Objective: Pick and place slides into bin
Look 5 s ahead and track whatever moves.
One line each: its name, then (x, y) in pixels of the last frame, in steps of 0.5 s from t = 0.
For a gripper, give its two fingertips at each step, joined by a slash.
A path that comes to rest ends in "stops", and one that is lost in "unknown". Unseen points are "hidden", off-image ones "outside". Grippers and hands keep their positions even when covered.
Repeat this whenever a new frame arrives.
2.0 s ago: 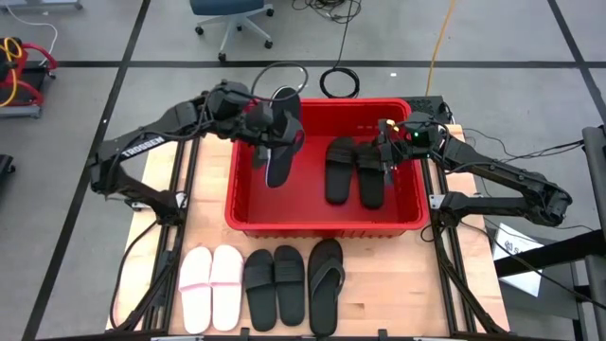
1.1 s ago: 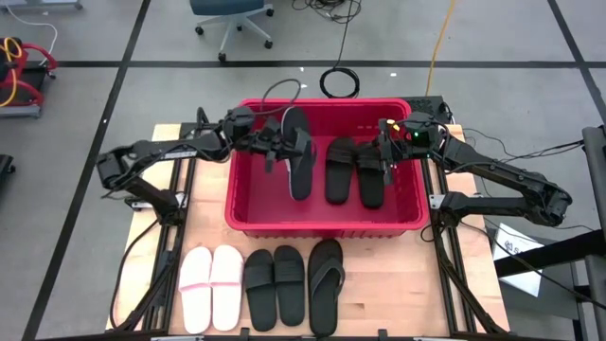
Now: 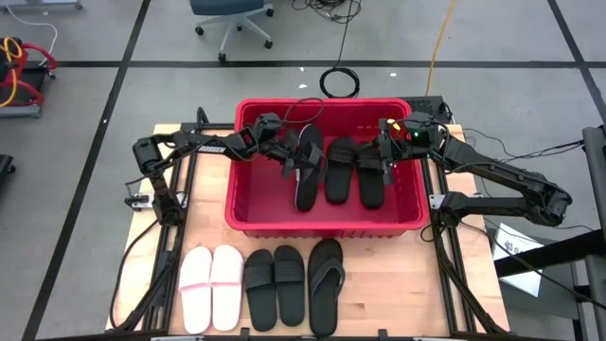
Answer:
black flip-flop: (309, 168) (308, 169) (307, 170) (307, 169) (307, 169) (305, 171) (304, 173) (305, 176) (302, 182) stops
robot's left gripper: (314, 167)/(314, 167) (312, 166)/(312, 166) (311, 164)/(311, 164) (311, 159)/(312, 161) (310, 158)/(312, 163) (303, 157)/(306, 165) (305, 161)/(308, 168) (302, 161)/(305, 168) (299, 170)/(302, 177) (296, 170)/(298, 177) (301, 159)/(305, 166)

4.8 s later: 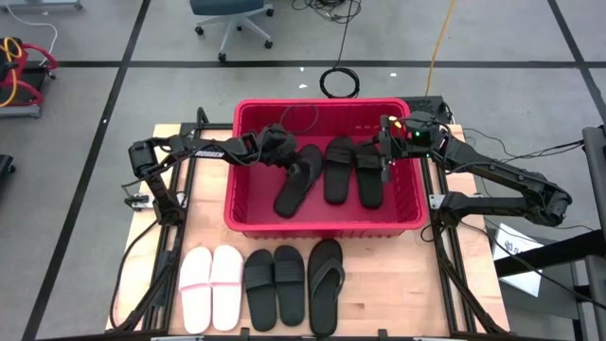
robot's left gripper: (302, 158)/(306, 165) (304, 157)/(306, 166) (303, 175)/(304, 184) (307, 162)/(309, 171) (313, 154)/(315, 166) (314, 177)/(317, 190) (309, 208)/(312, 223) (306, 218)/(308, 233) (289, 248)/(290, 264) (288, 293)/(288, 307) (299, 282)/(300, 293)
robot's right gripper: (356, 154)/(356, 145) (356, 154)/(356, 145) (356, 154)/(356, 145) (357, 151)/(357, 142) (376, 165)/(376, 155) (395, 206)/(390, 196) (410, 258)/(402, 250) (413, 297)/(405, 290) (399, 306)/(392, 298) (381, 304)/(375, 295) (380, 303)/(375, 295)

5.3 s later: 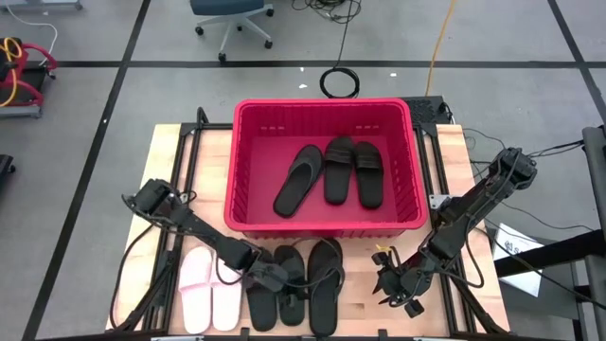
black slide sandal: (290, 285) (290, 285) (290, 286) (289, 287) (289, 289) (288, 291) (288, 292) (287, 293) (287, 293) (286, 296) (285, 298)
robot's left gripper: (310, 288)/(311, 299) (315, 271)/(316, 282) (317, 275)/(317, 285) (317, 279)/(317, 289) (316, 277)/(317, 287) (315, 279)/(317, 289) (316, 286)/(317, 296) (317, 278)/(319, 289) (319, 278)/(320, 288) (318, 284)/(319, 294) (319, 290)/(320, 300)

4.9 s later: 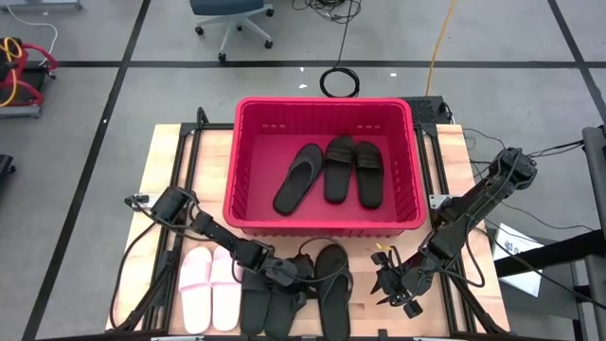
robot's left gripper: (319, 290)/(320, 300) (320, 287)/(320, 297) (323, 278)/(324, 288) (324, 280)/(324, 290) (327, 285)/(327, 294) (327, 287)/(327, 297) (328, 283)/(328, 293) (329, 283)/(329, 293) (333, 286)/(332, 296) stops
robot's right gripper: (377, 304)/(372, 295) (377, 304)/(372, 295) (377, 304)/(372, 295) (372, 299)/(368, 290) (370, 297)/(366, 288) (369, 296)/(365, 287) (367, 295)/(363, 287) (370, 290)/(366, 282) (369, 289)/(365, 280) (360, 294)/(355, 286) (352, 283)/(349, 275)

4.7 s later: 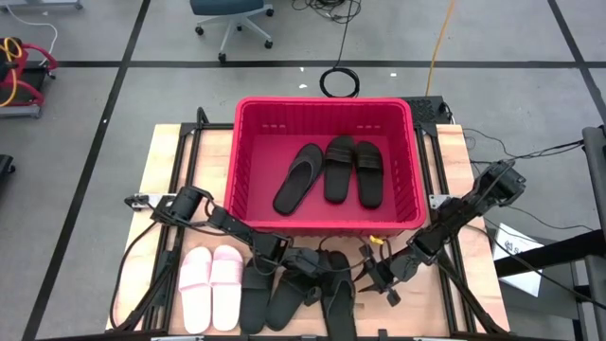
black flip-flop: (339, 298) (342, 297) (344, 296) (346, 296) (348, 297) stops
robot's left gripper: (333, 287)/(333, 297) (334, 287)/(334, 297) (335, 286)/(334, 296) (338, 286)/(338, 295) (338, 290)/(338, 292) (340, 289)/(340, 291) (340, 289)/(340, 295) (346, 284)/(347, 289) (347, 284)/(348, 288) (347, 287)/(347, 288) (346, 294)/(346, 294)

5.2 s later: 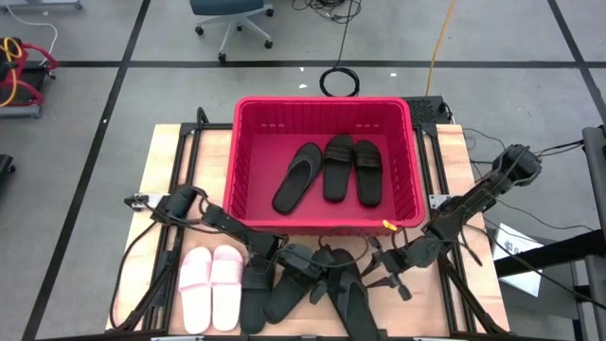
black flip-flop: (352, 297) (341, 291) (327, 285) (319, 243) (306, 187) (284, 136) (264, 130) (259, 150) (261, 157) (265, 162) (268, 165)
robot's left gripper: (345, 293)/(345, 293) (333, 287)/(333, 287) (318, 281)/(318, 281) (308, 247)/(308, 247) (292, 177)/(292, 177) (273, 127)/(273, 127) (255, 127)/(255, 127) (255, 146)/(255, 146) (258, 153)/(258, 153) (266, 160)/(266, 160) (272, 157)/(272, 157)
robot's right gripper: (364, 287)/(359, 279) (378, 290)/(372, 281) (385, 281)/(378, 271) (392, 255)/(388, 243) (394, 195)/(396, 184) (403, 147)/(409, 137) (377, 141)/(383, 132) (348, 134)/(352, 126) (341, 138)/(345, 131) stops

